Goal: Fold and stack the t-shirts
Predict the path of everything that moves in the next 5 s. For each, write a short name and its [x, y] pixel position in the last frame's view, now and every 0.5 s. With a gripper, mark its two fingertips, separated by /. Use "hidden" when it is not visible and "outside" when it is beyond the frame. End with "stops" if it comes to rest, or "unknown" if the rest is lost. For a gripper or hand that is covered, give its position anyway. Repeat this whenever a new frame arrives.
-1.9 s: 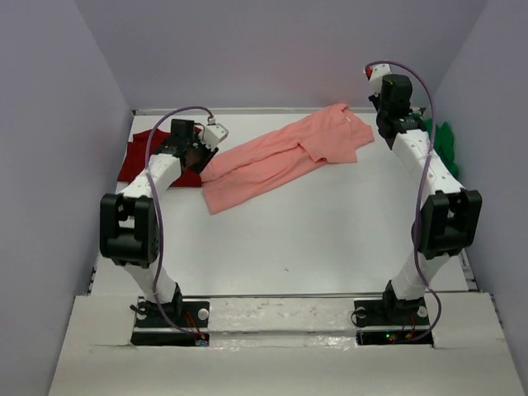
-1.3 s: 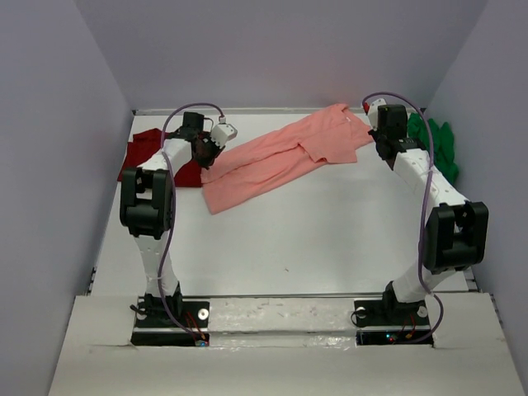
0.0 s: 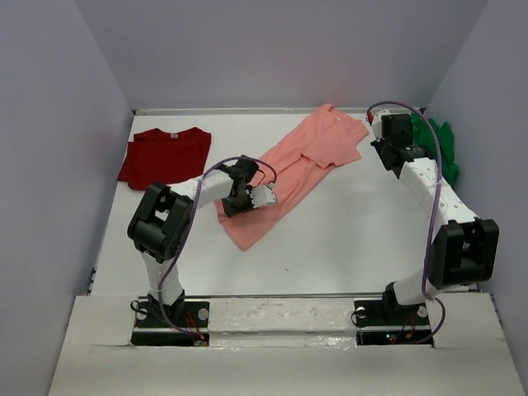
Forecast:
pink t-shirt: [292, 174] [309, 195] [315, 203] [316, 204] [316, 204] [316, 204] [317, 200] [315, 189] [315, 184] stops
robot's left gripper: [233, 216]/[233, 216] [278, 257]/[278, 257] [306, 267]/[306, 267] [295, 211]/[295, 222] [206, 164]/[219, 177] [166, 157]/[188, 170] [162, 162]/[185, 174] [155, 167]/[178, 177] [156, 166]/[180, 177] [197, 155]/[217, 172] [265, 173]/[266, 175]
robot's right gripper: [399, 158]/[399, 158] [398, 163]/[398, 163] [395, 164]/[395, 164] [383, 160]/[383, 160] [345, 134]/[345, 134] [336, 155]/[336, 155] [334, 150]/[334, 150] [321, 135]/[321, 135] [317, 123]/[317, 123] [365, 86]/[365, 86] [347, 184]/[347, 184]

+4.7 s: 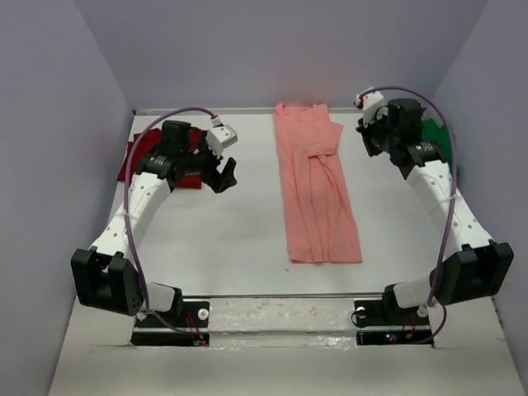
pink t-shirt: [316, 184] [316, 184] [316, 184] [316, 184] [308, 185] [301, 186] [293, 186] [288, 186] stops
robot's left gripper: [222, 164]/[237, 182] [282, 174]/[282, 174] [294, 166]/[294, 166] [299, 164]/[299, 164] [294, 163]/[294, 163] [282, 166]/[282, 166] [269, 166]/[269, 166] [263, 166]/[263, 166] [253, 121]/[272, 141] [218, 174]/[237, 189] [215, 203]/[232, 218]
robot's right gripper: [363, 137]/[363, 137] [343, 200]/[343, 200] [344, 218]/[344, 218] [344, 230]/[344, 230] [341, 229]/[341, 229] [337, 230]/[337, 230] [318, 230]/[318, 230] [316, 233]/[316, 233] [313, 207]/[313, 207] [333, 219]/[333, 219] [347, 211]/[347, 211]

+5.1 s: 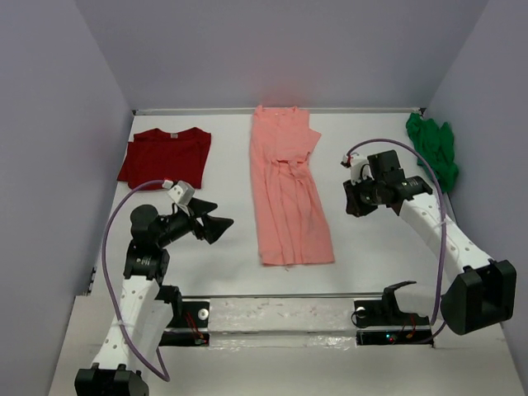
robot's left gripper: [216, 204]/[232, 218] [217, 187]/[234, 198] [233, 165]/[245, 175] [255, 184]/[255, 184] [276, 187]/[276, 187] [270, 178]/[270, 178] [273, 172]/[273, 172] [262, 157]/[262, 157] [263, 143]/[263, 143] [251, 161]/[255, 164] [250, 213]/[256, 217]
robot's right gripper: [345, 211]/[348, 210] [331, 211]/[331, 211] [317, 202]/[317, 202] [317, 218]/[317, 218] [314, 226]/[314, 226] [311, 225]/[311, 225] [309, 223]/[309, 223] [304, 212]/[304, 212] [305, 208]/[305, 208] [320, 209]/[323, 206] [331, 227]/[336, 224]

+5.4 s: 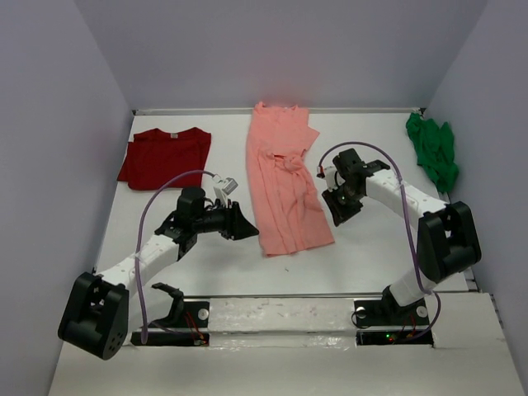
robot's left gripper: [254, 229]/[259, 231] [257, 248]/[262, 249] [256, 252]/[261, 253] [270, 247]/[274, 248] [266, 250]/[271, 251] [264, 251]/[269, 252] [265, 253]/[270, 254] [267, 252]/[267, 252] [267, 250]/[267, 250] [267, 250]/[267, 250] [271, 238]/[271, 238]
robot's right gripper: [335, 225]/[340, 222] [337, 225]/[342, 222] [336, 222]/[341, 220] [336, 222]/[340, 220] [335, 222]/[339, 220] [335, 222]/[339, 220] [335, 224]/[338, 222] [331, 232]/[335, 230] [328, 239]/[333, 236] [329, 247]/[329, 247] [329, 243]/[329, 243]

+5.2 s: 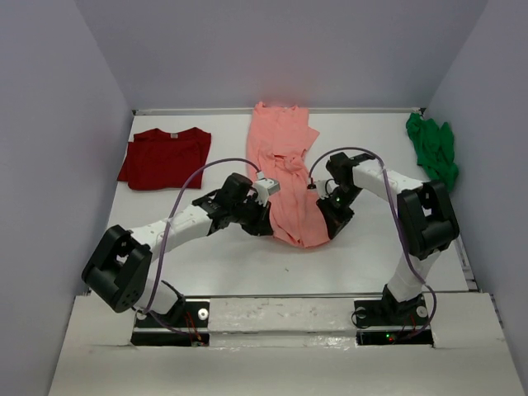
pink t-shirt: [286, 176] [288, 178] [289, 177] [288, 169] [286, 162] [286, 161] [285, 159] [283, 158] stops
robot's left gripper: [273, 232]/[273, 232] [271, 240]/[271, 240] [272, 234]/[272, 234] [266, 213]/[266, 213] [257, 189]/[257, 189] [257, 182]/[257, 182] [254, 176]/[254, 176] [252, 164]/[252, 164] [253, 161]/[253, 161] [254, 163]/[254, 163] [233, 129]/[253, 144]
robot's right gripper: [330, 238]/[330, 238] [336, 240]/[336, 240] [334, 234]/[334, 234] [335, 218]/[335, 218] [331, 196]/[331, 196] [316, 182]/[316, 182] [319, 176]/[319, 176] [316, 172]/[316, 172] [317, 165]/[317, 165] [316, 172]/[316, 172] [308, 159]/[327, 145]

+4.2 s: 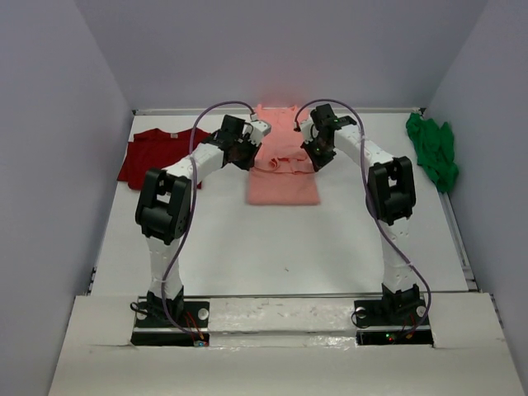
robot's left gripper: [253, 165]/[253, 165] [249, 158]/[255, 162] [216, 99]/[241, 113] [184, 176]/[208, 188] [159, 165]/[187, 175] [160, 168]/[187, 178] [161, 168]/[188, 179] [163, 168]/[191, 179] [167, 168]/[194, 180] [191, 175]/[213, 187] [218, 186]/[232, 188]
robot's right gripper: [317, 170]/[317, 170] [310, 173]/[321, 165] [314, 138]/[332, 125] [310, 165]/[310, 165] [285, 174]/[285, 174] [281, 182]/[281, 182] [279, 177]/[279, 177] [283, 151]/[283, 151] [294, 120]/[294, 120] [327, 156]/[340, 145] [333, 185]/[346, 180]

